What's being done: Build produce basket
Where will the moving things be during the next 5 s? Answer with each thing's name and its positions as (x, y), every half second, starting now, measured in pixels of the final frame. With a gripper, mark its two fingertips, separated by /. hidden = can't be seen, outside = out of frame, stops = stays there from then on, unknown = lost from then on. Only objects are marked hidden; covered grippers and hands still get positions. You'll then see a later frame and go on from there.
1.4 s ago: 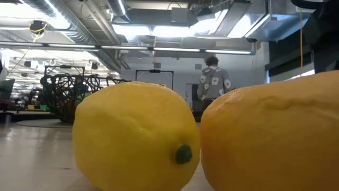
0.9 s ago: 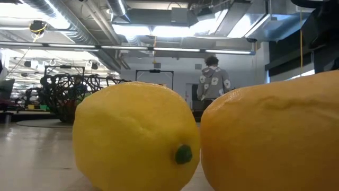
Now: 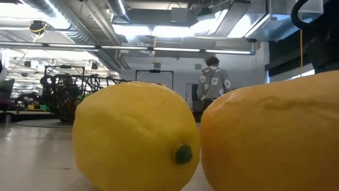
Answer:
robot's right gripper: outside outside outside outside (334, 87)/(328, 98) (287, 90)/(289, 97) (293, 83)/(301, 92) (318, 82)/(330, 95) outside outside outside

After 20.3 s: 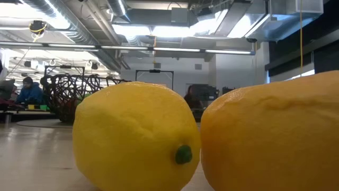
red pomegranate: hidden hidden hidden (293, 47) (213, 26) (165, 31) (142, 55) (136, 80) (133, 85) (133, 86) (135, 89)
robot's left gripper: outside outside outside outside outside (101, 11)/(103, 7) (100, 16)/(103, 13) stops
robot's right gripper: outside outside outside (295, 41)/(285, 48) (200, 21)/(204, 25) (156, 22)/(165, 26) (130, 53)/(142, 55) (126, 77)/(138, 76) (123, 80)/(135, 80) (122, 79)/(136, 83) (124, 80)/(138, 84)

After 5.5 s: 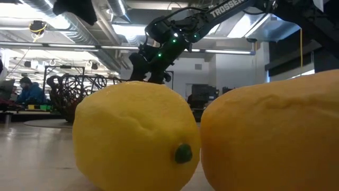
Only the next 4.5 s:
robot's left gripper: (95, 22)/(97, 20) (99, 38)/(103, 36) (123, 59)/(126, 56) (134, 72)/(136, 70) (132, 80)/(134, 79) (130, 83)/(132, 81) (131, 77)/(134, 75) (122, 66)/(123, 64) (111, 48)/(112, 45) (104, 46)/(104, 43)
robot's right gripper: (129, 85)/(142, 89) (127, 85)/(139, 89) (127, 85)/(139, 89) (127, 85)/(139, 89) (129, 86)/(140, 89) (127, 80)/(138, 85) (128, 80)/(139, 85) (139, 57)/(148, 62) (160, 39)/(168, 47) (185, 16)/(198, 29)

